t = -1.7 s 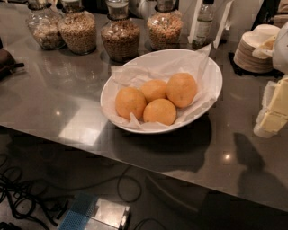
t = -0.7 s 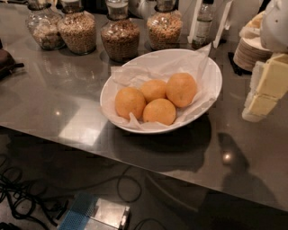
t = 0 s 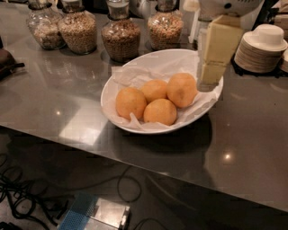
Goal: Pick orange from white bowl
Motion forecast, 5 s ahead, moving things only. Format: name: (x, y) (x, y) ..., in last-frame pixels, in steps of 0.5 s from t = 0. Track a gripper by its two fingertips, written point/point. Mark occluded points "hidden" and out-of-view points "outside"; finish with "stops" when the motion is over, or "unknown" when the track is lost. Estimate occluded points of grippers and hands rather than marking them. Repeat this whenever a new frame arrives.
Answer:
robot gripper: (205, 89)/(186, 7) (166, 81)/(157, 21) (152, 81)/(149, 35) (151, 83)/(150, 48) (149, 85)/(152, 61) (149, 81)/(151, 71) (150, 85)/(152, 68) (152, 92)/(155, 66) (154, 97)/(159, 73) (158, 99)/(164, 78) (165, 94)/(169, 74)

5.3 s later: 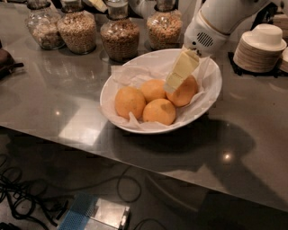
large orange: (182, 90) (182, 90) (181, 92) (180, 96) (179, 99) (179, 100) (178, 100) (177, 100) (174, 102) stops
speckled orange: (130, 103) (130, 103) (130, 102) (129, 99) (128, 97) (128, 97) (127, 97) (127, 95) stops
orange: (160, 113) (159, 113) (157, 114) (153, 115) (149, 115) (149, 115) (148, 115) (145, 115) (142, 115) stops
white paper liner: (161, 92) (161, 92) (160, 93) (158, 94) (157, 96) (156, 96) (156, 96) (155, 95) stops
robot gripper: (169, 90)/(173, 70) (168, 100)/(172, 76) (166, 104)/(171, 80) (164, 105)/(170, 83) (162, 106)/(168, 85) (158, 118)/(167, 88) (157, 125)/(166, 92) (158, 123)/(167, 93) (162, 118)/(166, 94) (161, 117)/(166, 95) (160, 111)/(165, 92)

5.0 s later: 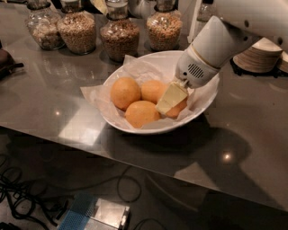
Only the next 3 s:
large orange: (172, 102) (186, 79) (206, 56) (229, 31) (236, 19) (234, 14) (215, 26)
robot gripper: (160, 111)/(165, 92) (175, 86)/(178, 69) (196, 61)/(199, 46) (216, 41)/(223, 21) (222, 33)/(229, 10) (220, 30)/(228, 5) (199, 53)/(210, 16)

